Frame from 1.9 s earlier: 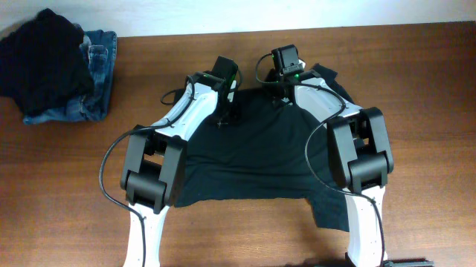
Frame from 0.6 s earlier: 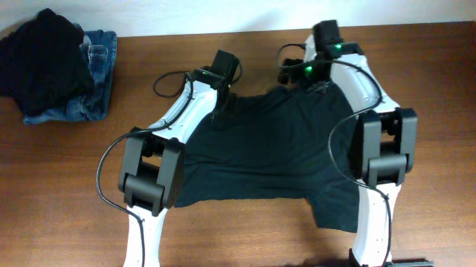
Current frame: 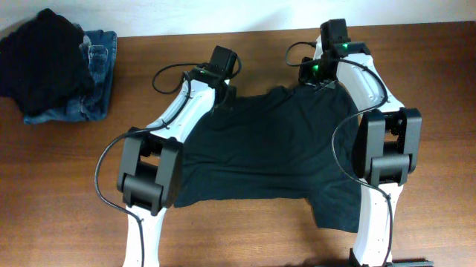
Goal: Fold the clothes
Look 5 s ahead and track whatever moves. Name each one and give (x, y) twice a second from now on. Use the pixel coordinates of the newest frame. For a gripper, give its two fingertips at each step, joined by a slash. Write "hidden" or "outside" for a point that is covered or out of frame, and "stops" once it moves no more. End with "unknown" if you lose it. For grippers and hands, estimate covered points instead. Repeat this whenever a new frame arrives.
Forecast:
robot's left gripper: (218, 98)/(219, 98) (205, 96)/(205, 96) (208, 102)/(208, 102) (208, 102)/(208, 102) (208, 102)/(208, 102) (208, 102)/(208, 102) (208, 102)/(208, 102) (207, 102)/(209, 102) (203, 102)/(213, 102) (197, 102)/(208, 101) (190, 100)/(201, 99)
robot's right gripper: (301, 79)/(306, 81) (311, 86)/(314, 87) (315, 92)/(322, 96) (314, 86)/(325, 94) (313, 90)/(320, 94) (314, 81)/(314, 81) (303, 59)/(303, 59) (283, 58)/(309, 67) (296, 75)/(322, 86) (302, 68)/(325, 80) (316, 80)/(339, 96)

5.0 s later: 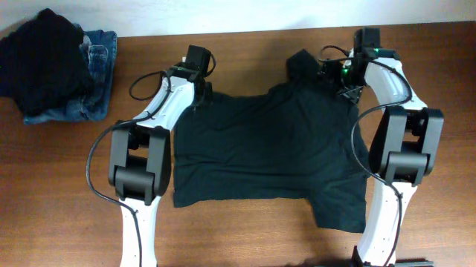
robot's left gripper: (190, 100)/(201, 99) (186, 98)/(197, 97) (180, 97)/(192, 95) (169, 96)/(181, 94) (162, 97)/(174, 95) (153, 104)/(174, 100) (177, 158)/(196, 157) (196, 165)/(196, 165) (195, 180)/(195, 180) (194, 184)/(194, 184) (193, 192)/(193, 192)
robot's right gripper: (316, 80)/(339, 96) (324, 83)/(349, 99) (331, 85)/(355, 102) (333, 86)/(358, 103) (339, 89)/(363, 104) (352, 83)/(387, 99) (326, 147)/(361, 156) (323, 152)/(357, 161) (329, 156)/(343, 160) (334, 167)/(339, 168) (338, 167)/(339, 167)

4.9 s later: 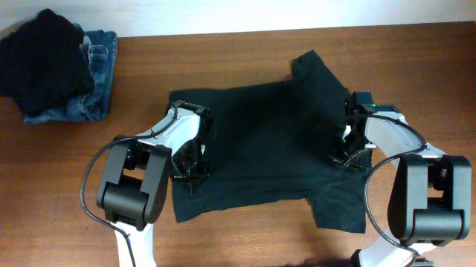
robot's left gripper: (193, 192)/(193, 192) (193, 192)/(193, 192) (192, 191)/(192, 191) (188, 192)/(188, 192) (181, 191)/(181, 191) (170, 155)/(196, 153) (185, 115)/(214, 109) (180, 94)/(210, 89) (179, 100)/(209, 95) stops
robot's right gripper: (337, 167)/(339, 168) (348, 170)/(348, 170) (350, 176)/(350, 176) (358, 179)/(358, 179) (359, 180)/(359, 180) (345, 113)/(368, 129) (324, 56)/(348, 67) (314, 62)/(338, 72) (318, 57)/(342, 67) (315, 58)/(339, 66) (310, 64)/(334, 71)

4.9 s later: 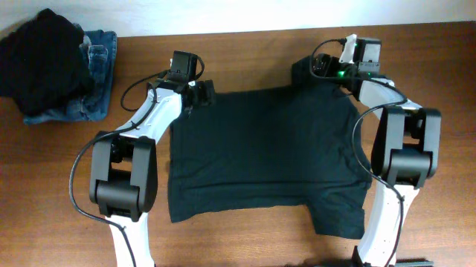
robot's left gripper: (179, 100)/(209, 93) (179, 100)/(209, 93) (181, 105)/(211, 99) (181, 106)/(211, 100) (171, 101)/(199, 95) (159, 98)/(186, 92) (165, 92)/(193, 88) (168, 94)/(193, 90) (176, 95)/(190, 92) (183, 96)/(183, 96) (183, 96)/(183, 96)
robot's right gripper: (312, 62)/(336, 69) (304, 63)/(327, 70) (301, 65)/(326, 70) (299, 62)/(325, 66) (300, 62)/(325, 66) (300, 61)/(326, 64) (300, 61)/(326, 64) (300, 59)/(326, 62) (302, 56)/(328, 59) (303, 51)/(330, 53) (301, 57)/(323, 58)

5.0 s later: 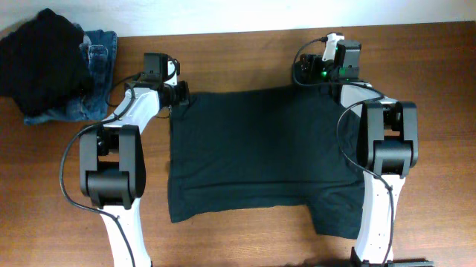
robot's right gripper: (301, 57)/(323, 58) (302, 58)/(324, 60) (305, 61)/(321, 63) (307, 62)/(317, 63) (313, 63)/(313, 63) (313, 57)/(314, 57) (312, 59)/(312, 59) (314, 62)/(314, 62) (316, 60)/(316, 60) (317, 60)/(317, 60) (320, 57)/(320, 57)

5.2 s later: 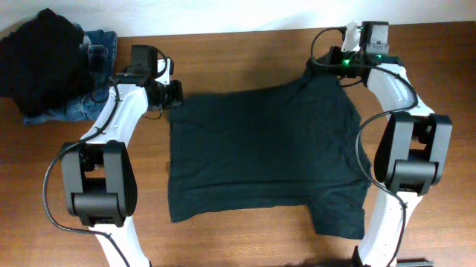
dark green t-shirt: (273, 150) (273, 151) (274, 152) (274, 155) (274, 158) (274, 160) (275, 161) (275, 163) stops
robot's left gripper: (177, 99)/(177, 99) (176, 104)/(176, 104) (176, 111)/(176, 111) (175, 114)/(175, 114) (166, 115)/(166, 115) (171, 119)/(171, 119) (181, 126)/(181, 126) (175, 127)/(175, 127) stops
robot's right gripper: (323, 61)/(323, 61) (337, 68)/(337, 68) (335, 74)/(335, 74) (333, 80)/(333, 80) (342, 91)/(342, 91) (343, 95)/(343, 95) (351, 100)/(351, 100) (352, 101)/(352, 101) (359, 104)/(359, 104) (360, 111)/(360, 111) (359, 117)/(359, 117)

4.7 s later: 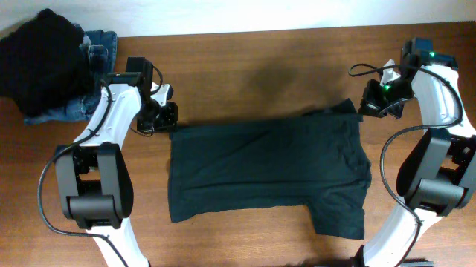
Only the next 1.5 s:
robot's right gripper: (360, 112)/(360, 112) (358, 119)/(358, 119) (360, 124)/(360, 124) (360, 127)/(360, 127)

